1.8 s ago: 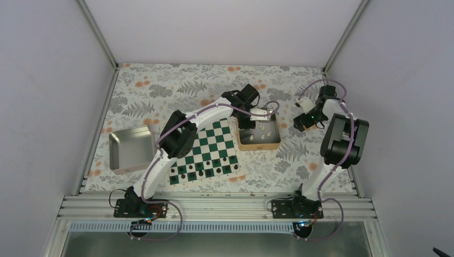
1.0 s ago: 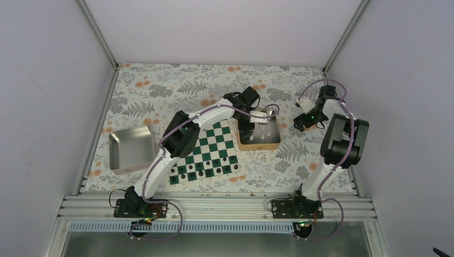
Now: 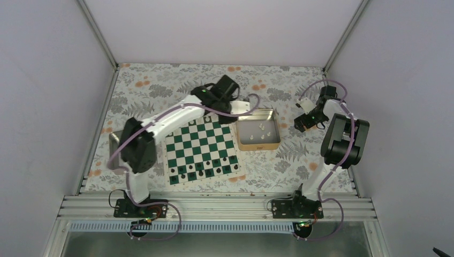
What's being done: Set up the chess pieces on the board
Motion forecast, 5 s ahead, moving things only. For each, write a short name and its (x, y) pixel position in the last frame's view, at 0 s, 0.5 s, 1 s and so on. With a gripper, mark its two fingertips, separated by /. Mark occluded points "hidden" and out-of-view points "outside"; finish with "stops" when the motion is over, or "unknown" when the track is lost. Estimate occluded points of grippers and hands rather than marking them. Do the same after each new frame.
robot's left gripper: (236, 116)/(236, 116) (193, 132)/(193, 132) (187, 128)/(187, 128) (187, 129)/(187, 129) (186, 125)/(187, 128) (206, 109)/(207, 114) (255, 110)/(255, 118) (259, 124)/(258, 131) (253, 132)/(253, 139) stops

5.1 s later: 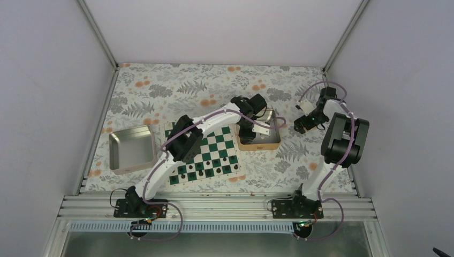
robot's left gripper: (253, 136)/(252, 140) (254, 137)/(254, 137) (252, 126)/(252, 127) (212, 121)/(212, 121) (195, 127)/(195, 127) (195, 128)/(195, 128) (194, 128)/(195, 129) (193, 119)/(195, 124) (190, 74)/(197, 91) (155, 71)/(170, 84) (147, 71)/(164, 81)
robot's right gripper: (295, 129)/(310, 121) (295, 129)/(310, 121) (295, 129)/(310, 121) (295, 129)/(310, 121) (295, 130)/(310, 122) (295, 130)/(311, 122) (295, 130)/(311, 122) (295, 130)/(311, 122) (293, 121)/(308, 110) (268, 116)/(272, 109) (259, 125)/(265, 118)

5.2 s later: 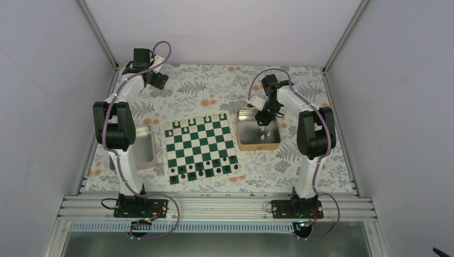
white chess pawn: (261, 126) hidden hidden hidden hidden hidden hidden hidden hidden hidden (201, 127)
robot's right gripper: (259, 125)/(264, 119) (257, 129)/(261, 124) (260, 126)/(260, 125) (252, 115)/(253, 114) (221, 119)/(221, 117) (204, 129)/(204, 128) (200, 128)/(200, 127) (200, 128)/(200, 126) (201, 128)/(201, 125) (210, 115)/(212, 109) (265, 124)/(268, 118)

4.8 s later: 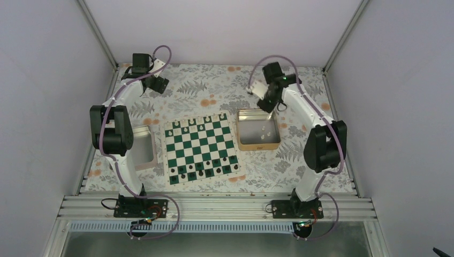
white chess pawn: (263, 128) (263, 128) (263, 128) hidden hidden hidden hidden hidden (209, 126) stops
robot's right gripper: (260, 108)/(264, 103) (264, 126)/(268, 121) (264, 127)/(265, 124) (263, 120)/(264, 120) (226, 108)/(227, 106) (210, 127)/(210, 126) (208, 128)/(208, 126) (207, 128)/(208, 124) (213, 123)/(214, 119) (264, 125)/(268, 119) (262, 135)/(265, 129)

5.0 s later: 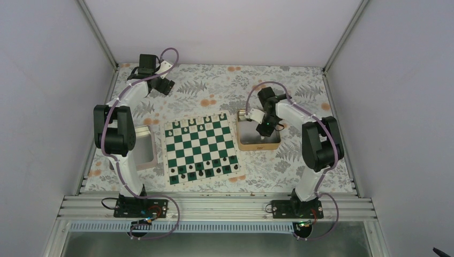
white chess pawn: (262, 136) hidden hidden hidden hidden hidden hidden hidden hidden (216, 124) (216, 124)
robot's right gripper: (262, 135)/(265, 129) (261, 137)/(264, 132) (262, 138)/(263, 136) (262, 126)/(262, 125) (228, 116)/(228, 115) (219, 127)/(219, 125) (215, 125)/(215, 122) (218, 126)/(218, 123) (225, 126)/(225, 122) stops

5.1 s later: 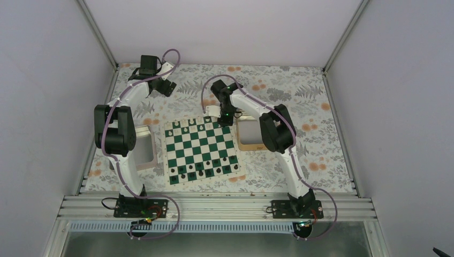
robot's right gripper: (223, 126)/(223, 124) (223, 127)/(223, 126) (225, 127)/(225, 126) (248, 124)/(249, 123) (269, 131)/(269, 130) (265, 126)/(265, 123) (263, 125)/(263, 121) (266, 123)/(268, 117) (261, 122)/(263, 117) (260, 127)/(261, 122) (261, 128)/(262, 124)

